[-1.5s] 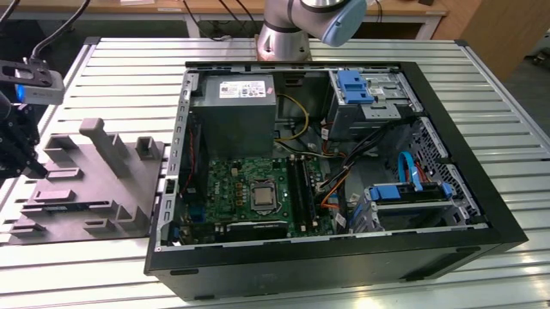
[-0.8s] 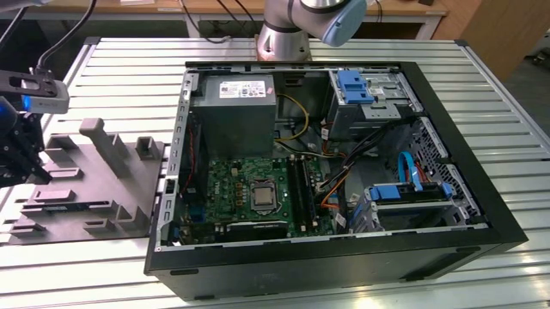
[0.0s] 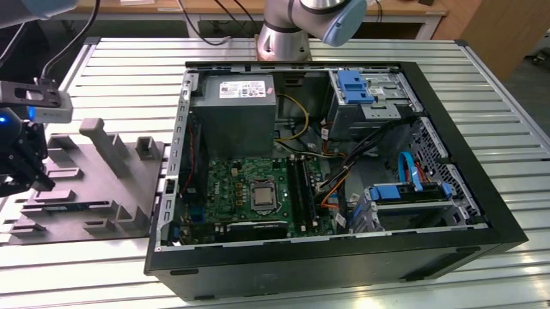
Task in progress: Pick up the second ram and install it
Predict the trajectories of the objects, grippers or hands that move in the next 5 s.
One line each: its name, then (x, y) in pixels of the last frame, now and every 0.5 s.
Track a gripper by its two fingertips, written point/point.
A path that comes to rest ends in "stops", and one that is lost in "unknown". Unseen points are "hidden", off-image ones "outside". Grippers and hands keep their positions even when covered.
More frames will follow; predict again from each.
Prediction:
gripper: (52, 196)/(52, 196) (54, 200)/(54, 200) (56, 202)/(56, 203) (59, 204)/(59, 204) (62, 205)/(62, 205) (64, 207)/(64, 207) (66, 208)/(66, 209) (66, 208)/(66, 208) (66, 208)/(66, 208) (67, 206)/(65, 210) (69, 202)/(63, 214)

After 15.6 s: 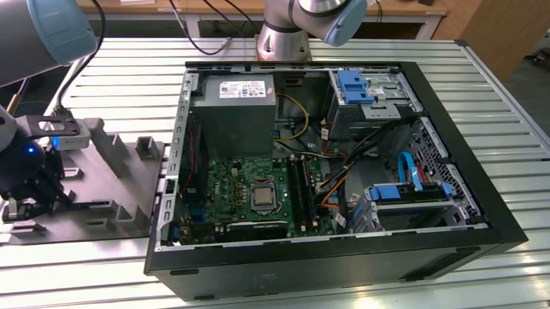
RAM stick: (68, 207) (68, 206) (68, 206) (67, 206) (67, 206) (67, 206) (65, 204) (63, 202) (61, 200) (55, 195) (48, 189)
gripper: (70, 210)/(69, 215) (70, 212)/(69, 213) (70, 212)/(69, 213) (69, 212)/(69, 213) (69, 212)/(69, 213) (69, 212)/(69, 212) (69, 211)/(68, 212) (66, 209)/(65, 210) (61, 206)/(61, 206) (56, 201)/(55, 202) (49, 196)/(48, 197)

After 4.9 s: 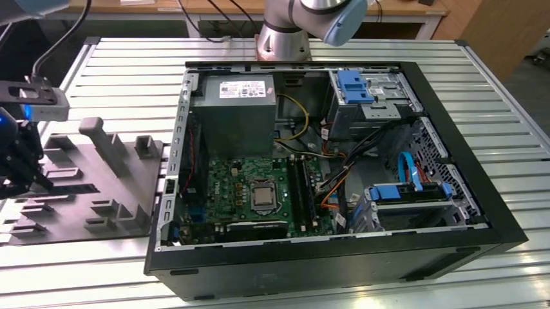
RAM stick: (50, 191) (43, 185) (35, 178) (26, 171) (17, 163) (7, 154) (2, 144) (2, 133) (1, 123) (0, 112) (0, 106)
gripper: (50, 197)/(50, 198) (43, 191)/(43, 192) (35, 185)/(35, 186) (25, 178)/(25, 178) (15, 170)/(15, 171) (5, 161)/(4, 162) outside outside outside outside outside

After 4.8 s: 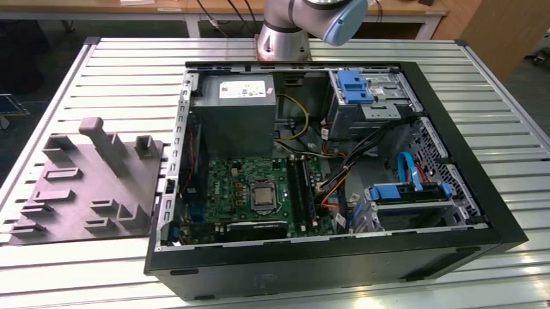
RAM stick: (0, 106) (0, 106) (0, 106) (4, 106) (15, 106) (30, 106) (46, 106) (60, 105) (71, 105) (82, 105) (92, 105)
gripper: outside outside outside outside (8, 114)/(8, 115) (29, 113)/(29, 114) (46, 113)/(45, 114) (59, 112)/(58, 113) (70, 112)/(70, 113) (82, 111)/(82, 112) (92, 111)/(92, 112)

